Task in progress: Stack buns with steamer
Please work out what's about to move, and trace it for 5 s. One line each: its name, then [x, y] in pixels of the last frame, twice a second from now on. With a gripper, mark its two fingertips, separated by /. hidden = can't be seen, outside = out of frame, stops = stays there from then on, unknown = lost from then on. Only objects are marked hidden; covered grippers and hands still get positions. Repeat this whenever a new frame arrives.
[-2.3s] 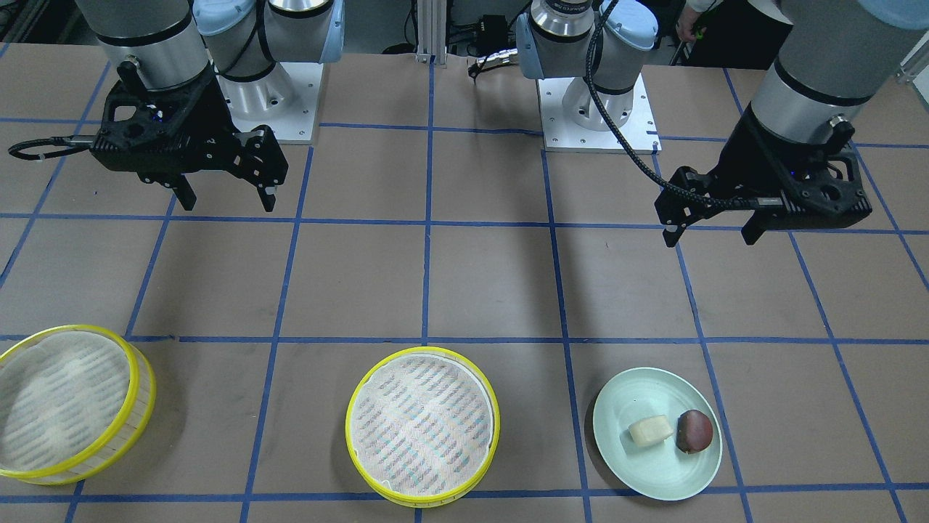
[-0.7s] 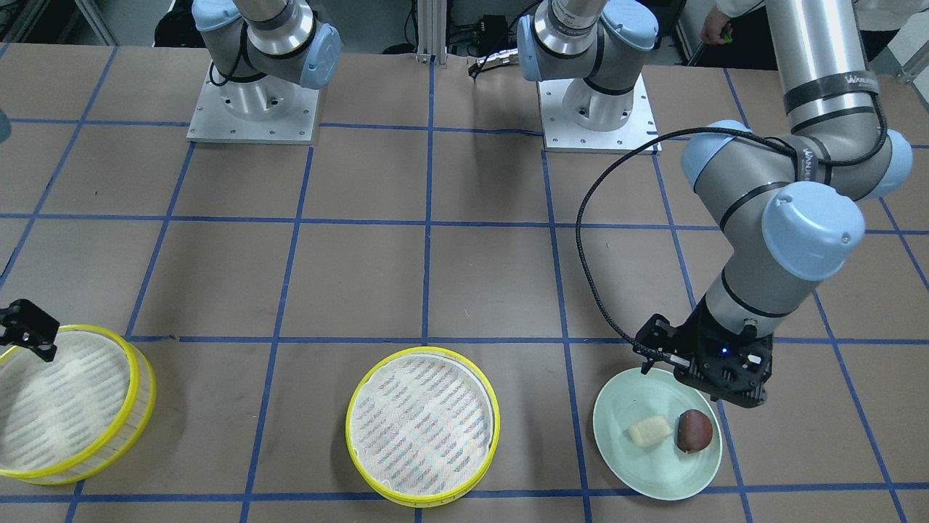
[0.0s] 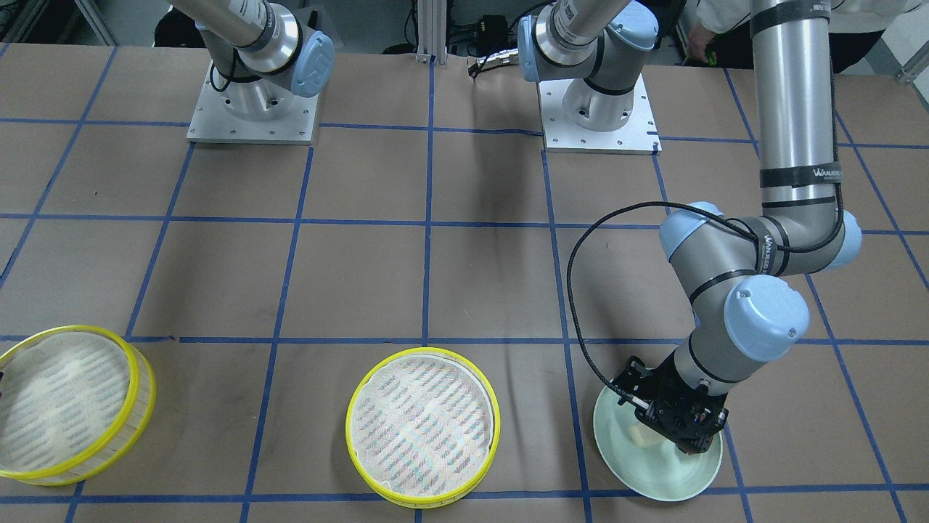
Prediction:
white bun: [650, 431] [650, 445] [646, 459] [551, 444] [486, 433] [478, 427] [469, 422] hidden hidden hidden hidden
yellow-rimmed steamer tray: [67, 404] [69, 403] [71, 402] [70, 396] [91, 392] [153, 391] [216, 390] [308, 395] [406, 401] [420, 408] [417, 415]
robot's left gripper: [669, 431]/[622, 402] [658, 441]/[633, 425] [649, 452]/[642, 449] [544, 443]/[539, 443] [472, 412]/[466, 413] [490, 398]/[446, 408] [595, 418]/[534, 421] [690, 432]/[626, 425] [740, 440]/[679, 420] [724, 441]/[673, 423] [699, 434]/[681, 429]
robot's right gripper: outside [5, 406]/outside [3, 410]/outside outside outside [11, 396]/[4, 397] [117, 384]/[110, 383] [266, 368]/[260, 367] [345, 371]/[339, 369] [355, 384]/[350, 382] [349, 389]/[344, 387]

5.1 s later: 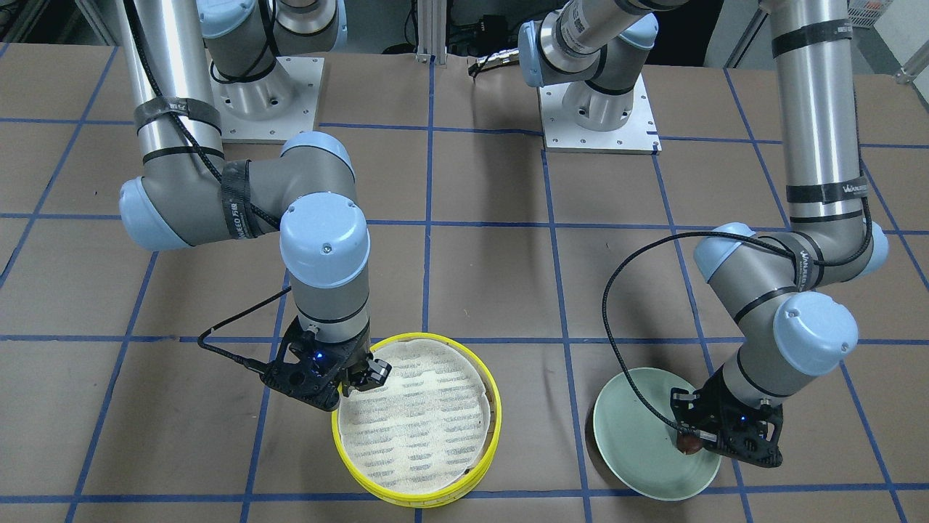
brown bun: [691, 436] [691, 437] [657, 433] [654, 423] [662, 412] [671, 401] [672, 397] [669, 398] [666, 398] stops
yellow-rimmed steamer tray: [417, 415] [413, 419] [413, 420] [426, 407] [442, 390] [457, 373] [462, 368] [461, 369] [459, 369] [453, 368] [445, 368]
robot's left gripper: [699, 435]/[683, 430] [693, 432]/[685, 431] [648, 427]/[642, 428] [653, 415]/[648, 416] [674, 399]/[668, 399] [676, 393]/[671, 394] [673, 394]/[667, 395] [670, 396]/[664, 396] [666, 397]/[661, 398] stops
robot's right gripper: [349, 389]/[343, 386] [357, 390]/[338, 381] [370, 383]/[349, 374] [394, 367]/[370, 357] [389, 353]/[381, 350] [393, 343]/[388, 341] [397, 343]/[392, 342] [393, 346]/[382, 343] [397, 349]/[370, 340] [382, 367]/[348, 356] [377, 376]/[342, 365]

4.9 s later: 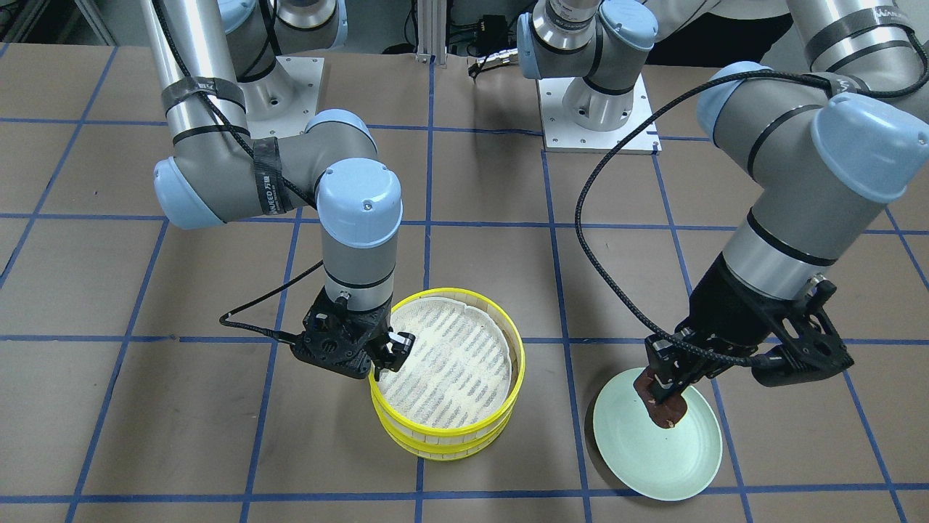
brown bun: [660, 398] [657, 396] [654, 395] [651, 394] [651, 394] [641, 393] [592, 385] [479, 354] [436, 346] [420, 351] [409, 358]
yellow-rimmed steamer tray: [447, 368] [433, 372] [418, 377] [410, 379] stops
robot's left gripper: [662, 397]/[656, 398] [658, 397]/[652, 398] [655, 394]/[649, 395] [654, 393]/[648, 394] [653, 393]/[647, 394] [651, 393]/[646, 395] [596, 384]/[591, 386] [467, 349]/[462, 351] [423, 340]/[406, 348] [439, 335]/[389, 358] [451, 344]/[396, 362]
robot's right gripper: [378, 375]/[343, 363] [367, 390]/[326, 376] [357, 396]/[298, 379] [338, 396]/[276, 383] [337, 399]/[274, 388] [307, 380]/[238, 371] [256, 251]/[179, 250] [253, 195]/[174, 197] stops

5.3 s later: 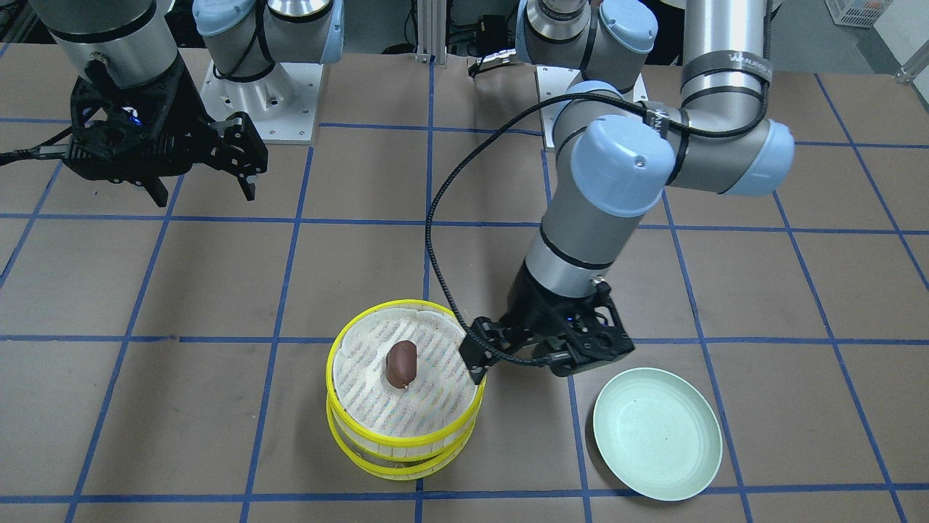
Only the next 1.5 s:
robot's left gripper: [532, 362]/[474, 378] [678, 334]/[612, 345] [715, 250]/[645, 259] [722, 221]/[652, 228]

